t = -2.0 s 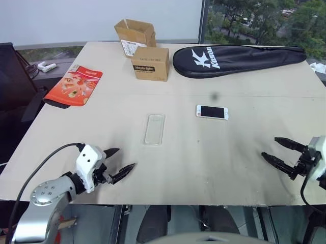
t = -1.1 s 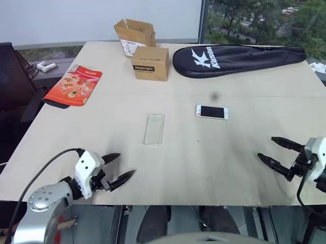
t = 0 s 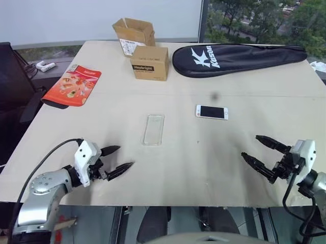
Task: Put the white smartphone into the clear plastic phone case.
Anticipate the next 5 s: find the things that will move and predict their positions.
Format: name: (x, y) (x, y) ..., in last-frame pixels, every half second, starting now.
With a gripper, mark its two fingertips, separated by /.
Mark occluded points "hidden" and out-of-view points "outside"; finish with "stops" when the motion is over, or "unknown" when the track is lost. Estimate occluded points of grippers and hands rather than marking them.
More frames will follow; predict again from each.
clear plastic phone case: (154, 130) (154, 130) (154, 130) (151, 129) (163, 132) (206, 141) (204, 143) stops
left gripper: (121, 146)/(134, 162) (128, 124)/(145, 128) (139, 124)/(149, 126) (143, 125)/(146, 125) (160, 124)/(161, 125) (209, 130)/(210, 132) (205, 120)/(206, 133) (190, 108)/(194, 130) (173, 114)/(181, 135) (156, 120)/(167, 139) (152, 120)/(163, 139)
right gripper: (255, 137)/(241, 154) (248, 131)/(234, 151) (233, 131)/(223, 155) (233, 131)/(223, 156) (239, 130)/(227, 154) (250, 134)/(237, 156) (249, 128)/(236, 149) (241, 116)/(229, 135) (233, 113)/(224, 130) (224, 110)/(218, 125) (222, 109)/(217, 124)

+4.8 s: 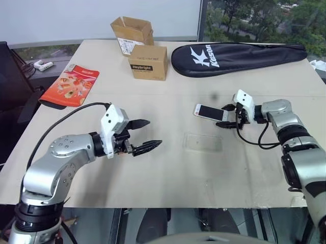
clear plastic phone case: (203, 142) (203, 142) (203, 142) (203, 142) (202, 142) (201, 141) (200, 142) (199, 142) (198, 142) stops
white smartphone: (211, 113) (212, 113) (214, 112) (214, 112) (213, 112) (211, 110) (211, 110) (210, 109) (209, 109) (206, 109) (205, 108)
left gripper: (150, 122)/(162, 141) (154, 118)/(164, 137) (157, 114)/(166, 133) (158, 111)/(166, 130) (155, 109)/(164, 129) (151, 111)/(161, 131) (149, 113)/(160, 133) (149, 114)/(159, 134) stops
right gripper: (221, 108)/(215, 124) (224, 109)/(219, 124) (226, 110)/(222, 124) (227, 108)/(221, 122) (225, 108)/(218, 120) (219, 113)/(217, 117) (220, 111)/(216, 118) (222, 108)/(216, 120) (220, 107)/(214, 122) (217, 107)/(210, 120) (215, 107)/(208, 118)

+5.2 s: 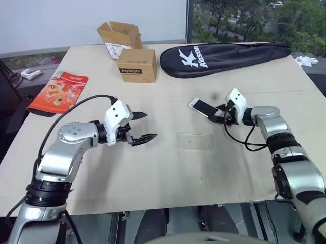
clear plastic phone case: (195, 141) (199, 142) stops
white smartphone: (205, 108) (207, 113) (210, 125) (209, 135) (208, 138) stops
left gripper: (147, 115)/(157, 135) (150, 111)/(160, 131) (165, 106)/(173, 127) (187, 107)/(190, 120) (194, 126)/(194, 128) (193, 138)/(193, 140) (196, 137)/(196, 139) (195, 133)/(195, 135) stops
right gripper: (215, 107)/(208, 117) (217, 110)/(211, 123) (220, 119)/(217, 135) (220, 127)/(219, 145) (217, 130)/(218, 147) (217, 132)/(218, 146) (216, 130)/(217, 147) (214, 126)/(214, 146) (216, 129)/(213, 149) stops

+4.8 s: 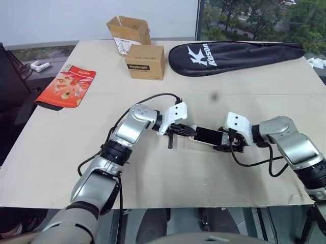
white smartphone: (209, 136) (209, 139) (209, 142) (211, 142) (214, 143) (215, 145) (212, 147) (210, 147) (211, 145) stops
left gripper: (197, 133)/(197, 135) (198, 135)/(197, 137) (199, 137)/(198, 139) (198, 142)/(197, 144) (197, 143)/(196, 145) (199, 144)/(198, 146) (197, 143)/(196, 145) (196, 143)/(195, 145) (197, 144)/(196, 146) (187, 144)/(186, 146) (179, 138)/(179, 140)
right gripper: (218, 130)/(213, 147) (217, 132)/(214, 150) (217, 134)/(215, 152) (219, 133)/(218, 152) (222, 134)/(221, 153) (223, 136)/(222, 156) (222, 138)/(219, 157) (217, 138)/(213, 157) (223, 123)/(220, 144) (239, 138)/(236, 145) (242, 141)/(241, 143)

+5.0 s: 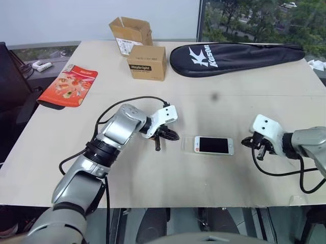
clear plastic phone case: (202, 145) (207, 146) (211, 147) (209, 147) (210, 147) (210, 147) (209, 146) (209, 147) (210, 149) (209, 150) (210, 152)
left gripper: (179, 138)/(179, 140) (186, 141)/(185, 143) (191, 144)/(190, 146) (190, 143)/(188, 145) (190, 139)/(189, 141) (197, 139)/(196, 142) (201, 142)/(200, 144) (199, 143)/(198, 145) (197, 145)/(196, 147) (197, 147)/(196, 148) (197, 147)/(196, 149)
right gripper: (242, 141)/(241, 143) (239, 143)/(238, 145) (234, 144)/(234, 146) (229, 144)/(228, 146) (232, 135)/(231, 137) (230, 138)/(229, 140) (226, 143)/(226, 145) (226, 144)/(225, 146) (226, 146)/(225, 148) (224, 146)/(224, 148) (224, 150)/(224, 151)

